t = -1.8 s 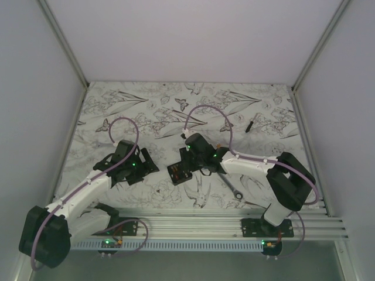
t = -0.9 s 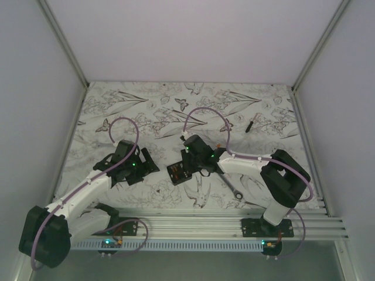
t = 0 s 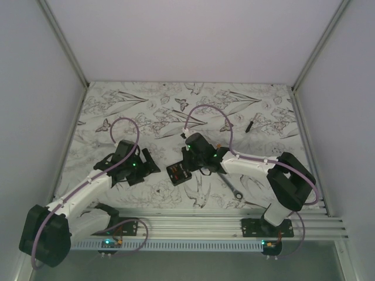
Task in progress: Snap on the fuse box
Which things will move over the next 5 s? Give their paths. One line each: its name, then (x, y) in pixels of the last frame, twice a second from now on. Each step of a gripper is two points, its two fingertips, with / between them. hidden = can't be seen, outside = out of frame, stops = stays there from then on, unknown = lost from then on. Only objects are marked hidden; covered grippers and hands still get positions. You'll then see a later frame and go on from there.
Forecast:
left gripper: (161, 171)/(146, 149) (165, 162)/(145, 141) (165, 164)/(146, 143) (165, 166)/(147, 145) (165, 166)/(147, 145) (165, 167)/(148, 145) (165, 167)/(148, 145) (164, 167)/(148, 144) (160, 169)/(147, 145) stops
right gripper: (186, 169)/(183, 165) (184, 167)/(182, 164) (192, 170)/(189, 165) (198, 171)/(195, 166) (199, 170)/(196, 166) (200, 169)/(197, 166) (202, 170)/(199, 167) (204, 160)/(197, 160) (206, 159)/(199, 161) (207, 164)/(200, 167) (207, 169)/(201, 173)

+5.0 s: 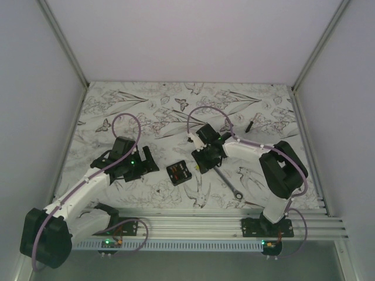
small blue fuse: hidden hidden hidden hidden hidden hidden hidden hidden (173, 157) (164, 151) (162, 147)
left gripper: (159, 170)/(146, 146) (159, 170)/(146, 146) (159, 170)/(146, 146) (160, 170)/(147, 146) (165, 167)/(149, 143) (171, 158)/(151, 137) (173, 158)/(154, 136) (174, 157)/(155, 135) (173, 156)/(162, 145) (163, 149)/(161, 147) (161, 146)/(160, 143)
right gripper: (207, 170)/(202, 173) (208, 170)/(202, 174) (208, 170)/(202, 174) (206, 171)/(203, 173) (203, 169)/(200, 169) (185, 162)/(182, 160) (179, 162)/(177, 159) (176, 162)/(174, 159) (177, 164)/(174, 161) (174, 156)/(172, 153) (167, 150)/(166, 147)

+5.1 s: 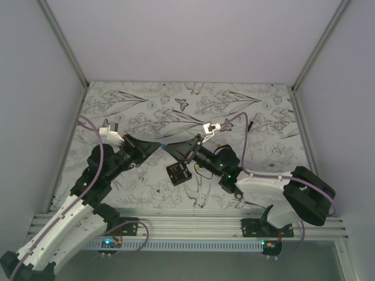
left gripper: (162, 145)/(161, 143) (161, 145)/(160, 143) (160, 147)/(159, 145) (160, 149)/(159, 146) (161, 161)/(152, 148) (160, 168)/(147, 147) (156, 169)/(142, 148) (154, 170)/(139, 148) stops
right gripper: (165, 149)/(164, 146) (163, 147)/(163, 144) (163, 149)/(163, 146) (163, 150)/(162, 147) (177, 161)/(175, 158) (183, 171)/(180, 169) (179, 173)/(176, 171) (178, 174)/(175, 173) stops

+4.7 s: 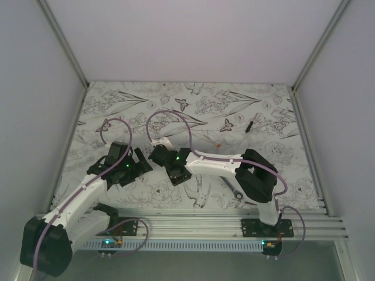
left gripper: (152, 169)/(138, 148) (151, 169)/(137, 148) (150, 169)/(136, 148) (150, 169)/(135, 148) (150, 169)/(135, 148) (152, 169)/(136, 149) (157, 172)/(148, 159) (163, 175)/(159, 170) (164, 176)/(162, 173) stops
right gripper: (176, 176)/(173, 174) (176, 176)/(173, 174) (177, 176)/(174, 174) (177, 176)/(174, 174) (179, 174)/(175, 173) (181, 172)/(175, 170) stops

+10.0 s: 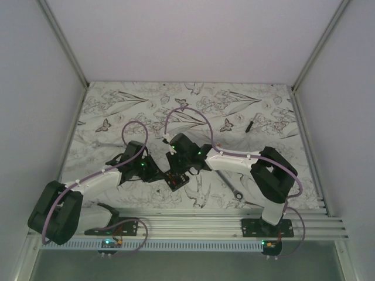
left gripper: (164, 177)/(162, 173) (164, 177)/(162, 173) (165, 177)/(162, 173) (165, 177)/(162, 173) (165, 177)/(162, 173) (165, 177)/(162, 173) (166, 176)/(163, 172) (164, 172)/(156, 163) (158, 171)/(143, 150) (155, 171)/(142, 150) (155, 172)/(142, 150)
right gripper: (177, 174)/(174, 173) (178, 174)/(175, 172) (178, 173)/(175, 172) (178, 173)/(175, 172) (178, 173)/(175, 172) (177, 171)/(174, 169) (179, 170)/(176, 168) (183, 170)/(180, 169) stops

